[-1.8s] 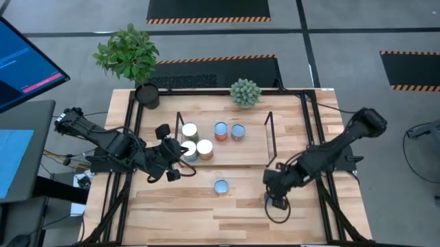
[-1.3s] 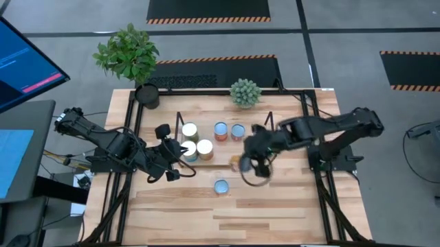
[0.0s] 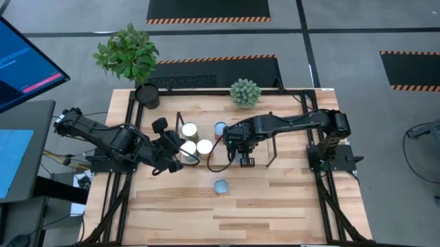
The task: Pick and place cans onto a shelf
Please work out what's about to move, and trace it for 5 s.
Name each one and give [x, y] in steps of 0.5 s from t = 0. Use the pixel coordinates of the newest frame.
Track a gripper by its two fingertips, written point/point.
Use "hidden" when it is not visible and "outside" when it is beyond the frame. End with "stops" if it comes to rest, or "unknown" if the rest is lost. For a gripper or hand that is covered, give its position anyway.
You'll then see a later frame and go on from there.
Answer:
robot's left gripper: [186, 140]/[186, 141] [186, 140]/[186, 140] [186, 138]/[186, 138] [186, 137]/[186, 138] [186, 137]/[186, 138] [189, 137]/[189, 137] [220, 157]/[220, 159] [220, 190]/[219, 193] stops
robot's right gripper: [239, 151]/[239, 151] [240, 151]/[240, 150] [240, 147]/[240, 145] [239, 146]/[239, 143] [239, 144]/[239, 140] [242, 126]/[243, 121] [275, 120]/[278, 116] [292, 125]/[295, 121] stops

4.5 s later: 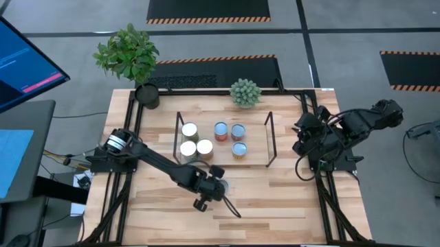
short can with blue lid: [221, 187] [223, 187] hidden hidden hidden hidden [256, 151] [257, 152] [257, 152] [257, 152] hidden
robot's left gripper: [220, 189]/[218, 194] [219, 192]/[218, 194] [230, 184]/[230, 184] [260, 143]/[260, 144] [260, 149]/[260, 149] [262, 152]/[262, 152] [261, 156]/[261, 156] [261, 156]/[261, 156] [261, 157]/[261, 158] [260, 156]/[260, 157] [259, 163]/[259, 164]

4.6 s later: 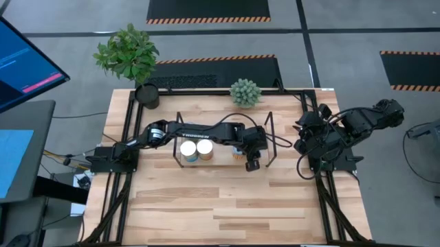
robot's left gripper: [261, 155]/[261, 156] [255, 166]/[255, 168] [242, 167]/[241, 169] [246, 164]/[246, 164] [249, 163]/[249, 164] [253, 158]/[253, 158] [248, 154]/[248, 155] [234, 130]/[234, 130] [205, 126]/[206, 126] [175, 115]/[175, 115] [181, 127]/[181, 127]
robot's right gripper: [292, 126]/[295, 122] [292, 127]/[295, 122] [292, 127]/[295, 123] [292, 127]/[294, 123] [292, 127]/[295, 123] [292, 128]/[295, 124] [291, 128]/[294, 124] [291, 131]/[293, 126] [287, 133]/[288, 128] [289, 128]/[290, 122] [269, 129]/[270, 123]

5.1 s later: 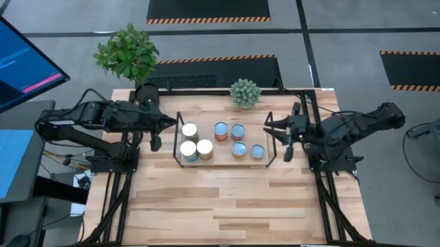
robot's left gripper: [178, 122]/[178, 122] [180, 131]/[180, 132] [176, 137]/[176, 138] [173, 145]/[173, 145] [173, 144]/[173, 145] stops
robot's right gripper: [264, 129]/[265, 123] [240, 116]/[241, 110] [206, 114]/[207, 108] [200, 142]/[201, 138] [202, 149]/[202, 146] [203, 148]/[204, 145] [207, 149]/[208, 147] [208, 150]/[209, 148] [209, 151]/[210, 149] [209, 148]/[210, 146] [208, 141]/[209, 139]

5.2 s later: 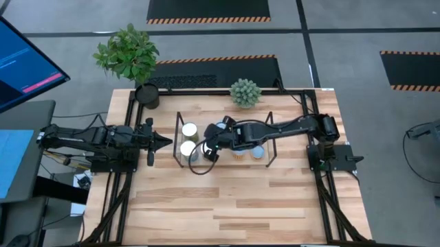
robot's right gripper: [208, 139]/[210, 137] [211, 138]/[212, 136] [212, 139]/[213, 137] [211, 140]/[213, 139] [211, 141]/[212, 139] [211, 142]/[212, 140] [212, 135]/[213, 133] [224, 118]/[226, 116] [229, 131]/[230, 129] [233, 125]/[233, 123] [230, 125]/[230, 123]

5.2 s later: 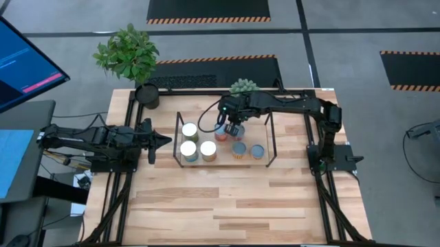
robot's right gripper: [230, 119]/[231, 117] [225, 107]/[226, 105] [229, 98]/[229, 95] [236, 100]/[237, 97] [219, 103]/[220, 100] [211, 113]/[211, 110] [228, 121]/[229, 118] [231, 125]/[231, 123] [237, 120]/[237, 118] [240, 128]/[240, 126] [236, 130]/[237, 128]

